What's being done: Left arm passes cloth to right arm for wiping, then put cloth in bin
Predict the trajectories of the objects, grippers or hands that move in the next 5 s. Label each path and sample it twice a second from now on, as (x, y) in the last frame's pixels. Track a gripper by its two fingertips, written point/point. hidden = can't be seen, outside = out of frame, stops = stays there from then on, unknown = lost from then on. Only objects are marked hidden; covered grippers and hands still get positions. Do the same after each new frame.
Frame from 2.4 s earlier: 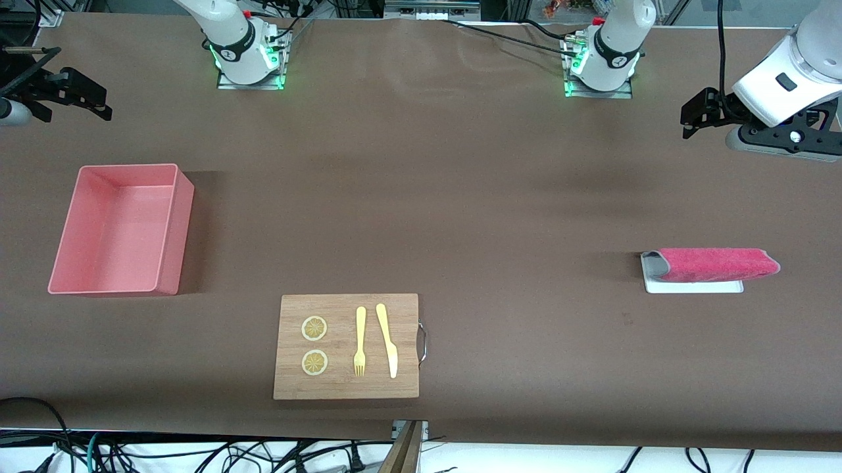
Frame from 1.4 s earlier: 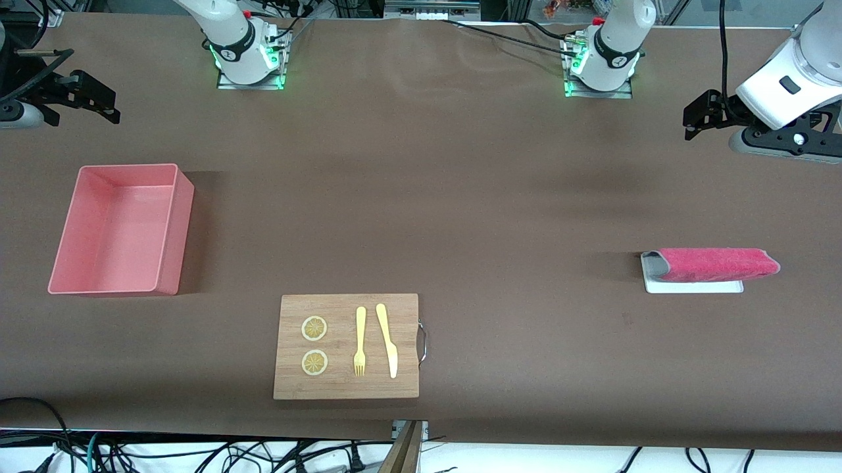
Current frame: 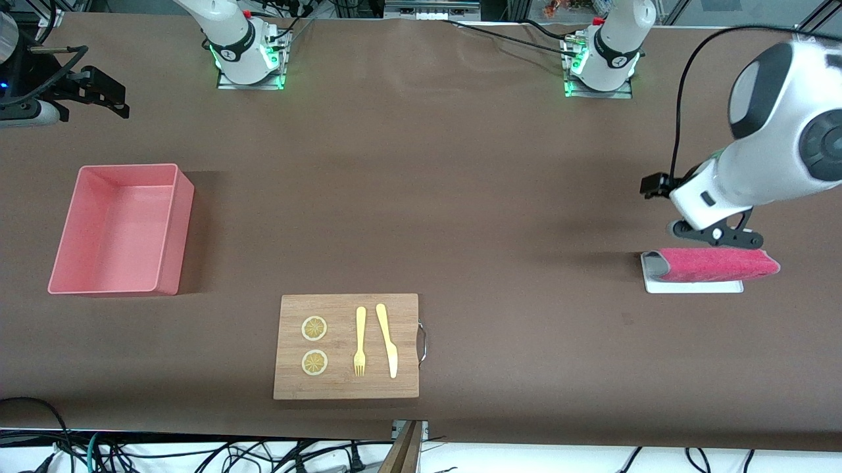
pink and grey cloth: (712, 264) (712, 264) (712, 264) (712, 264) (712, 264) (712, 264) (712, 264) (712, 264) (712, 264) (706, 263) (647, 245)
robot's left gripper: (649, 194)/(698, 202) (645, 229)/(695, 226) (639, 249)/(686, 247) (641, 262)/(685, 254) (631, 258)/(665, 238) (632, 268)/(656, 240) (645, 270)/(664, 239) (654, 261)/(663, 246) (656, 255)/(657, 255) (656, 252)/(657, 251) (650, 229)/(650, 229)

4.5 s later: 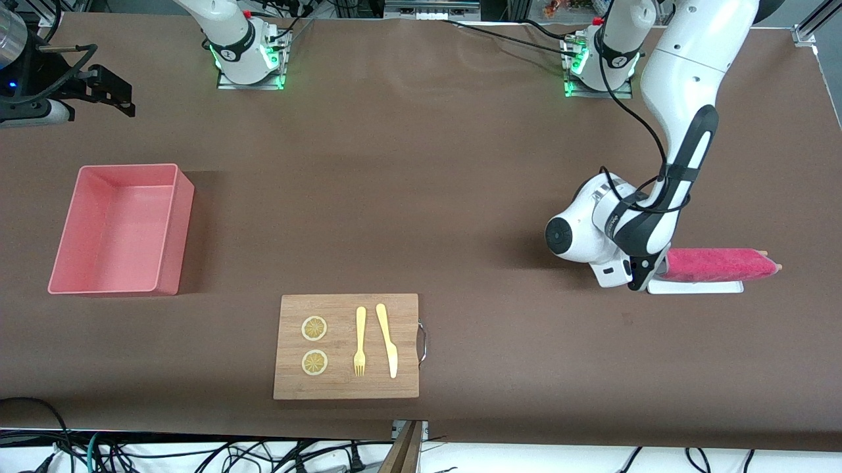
pink and grey cloth: (710, 264) (651, 246) (592, 228) (535, 213) (483, 210) (435, 206) (428, 189) (415, 202) stops
robot's left gripper: (657, 253)/(657, 252) (652, 232)/(652, 231) (636, 197)/(637, 196) (561, 160)/(562, 159) (491, 153)/(492, 153) (435, 159)/(436, 159) (415, 143)/(416, 144) (406, 151)/(407, 152) stops
robot's right gripper: (76, 116)/(131, 113) (77, 116)/(132, 113) (89, 109)/(141, 102) (124, 127)/(167, 98) (231, 194)/(257, 152) (320, 221)/(335, 179) (362, 238)/(363, 197) (389, 226)/(384, 188) (383, 228)/(376, 193) (394, 223)/(385, 189) (398, 224)/(389, 189)

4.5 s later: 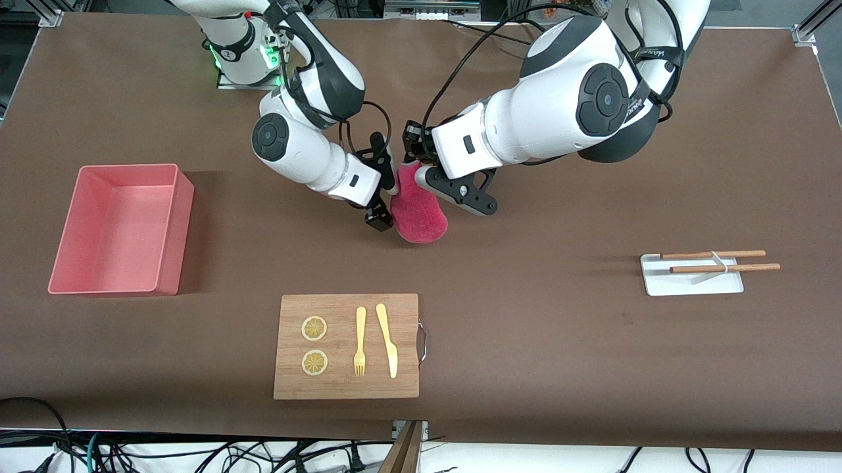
pink and grey cloth: (418, 204) (418, 203) (417, 202) (417, 201) (418, 201) (418, 201) (418, 200) (414, 201) (406, 197) (395, 195) (379, 195)
robot's right gripper: (395, 223)/(386, 188) (398, 224)/(389, 190) (369, 240)/(365, 203) (386, 230)/(386, 194) (402, 213)/(402, 177) (406, 208)/(407, 177) (410, 194)/(410, 192) (399, 195)/(399, 195) (385, 196)/(385, 195) (367, 187)/(367, 186) (360, 182)/(360, 182)

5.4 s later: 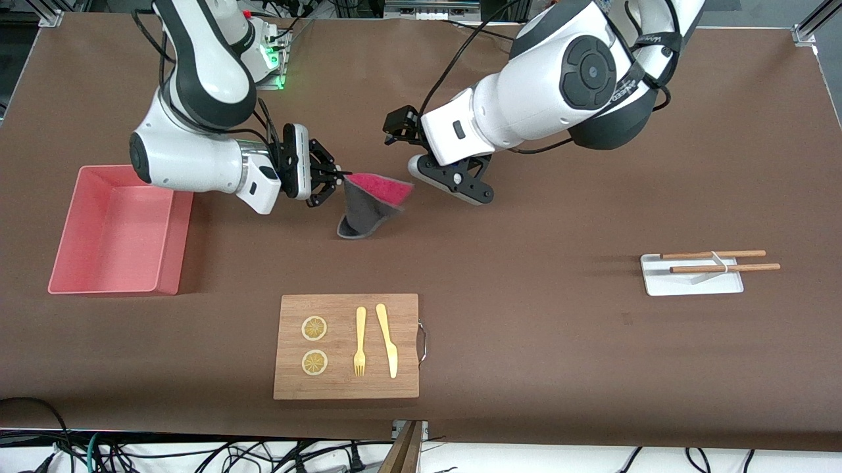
pink and grey cloth: (370, 202) (322, 192) (309, 194) (265, 194) (239, 198) (243, 214) (295, 226) (341, 223) (349, 222) (313, 222) (268, 224)
robot's left gripper: (389, 139)/(432, 161) (479, 164)/(525, 178) (567, 176)/(620, 180) (649, 177)/(703, 183) (681, 186)/(734, 189) (713, 174)/(768, 180) (705, 168)/(759, 175) (684, 156)/(737, 161) stops
robot's right gripper: (349, 178)/(349, 177) (309, 160)/(309, 160) (281, 172)/(281, 172) (214, 188)/(214, 187) (179, 205)/(179, 205) (260, 208)/(260, 208) (339, 206)/(340, 206) (364, 206)/(365, 206) (327, 218)/(327, 218) (279, 227)/(280, 226) (224, 226)/(224, 225)

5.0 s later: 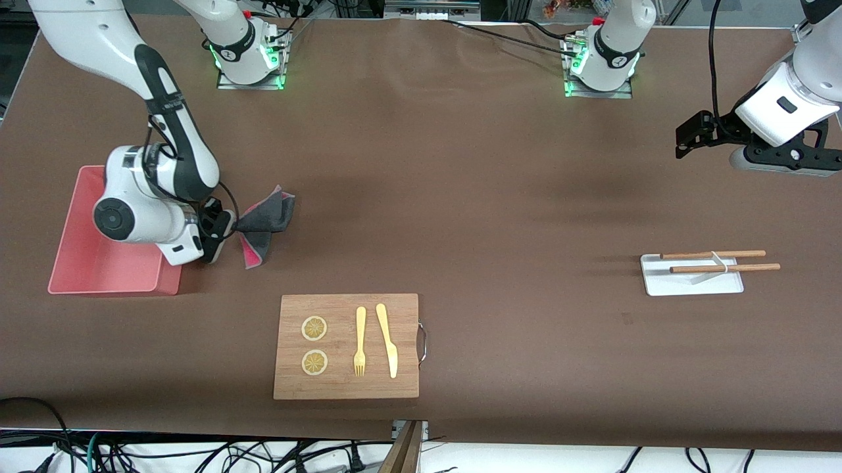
pink and grey cloth: (264, 225) (234, 216) (191, 194) (134, 163) (98, 178) (116, 218) (142, 241) stops
robot's right gripper: (220, 225)/(221, 224) (193, 201)/(193, 201) (151, 158)/(151, 157) (75, 117)/(75, 117) (25, 127)/(25, 126) (55, 193)/(55, 192) (63, 208)/(84, 182) (72, 172)/(117, 144) (81, 119)/(139, 111) (82, 130)/(140, 123) (92, 126)/(148, 117)

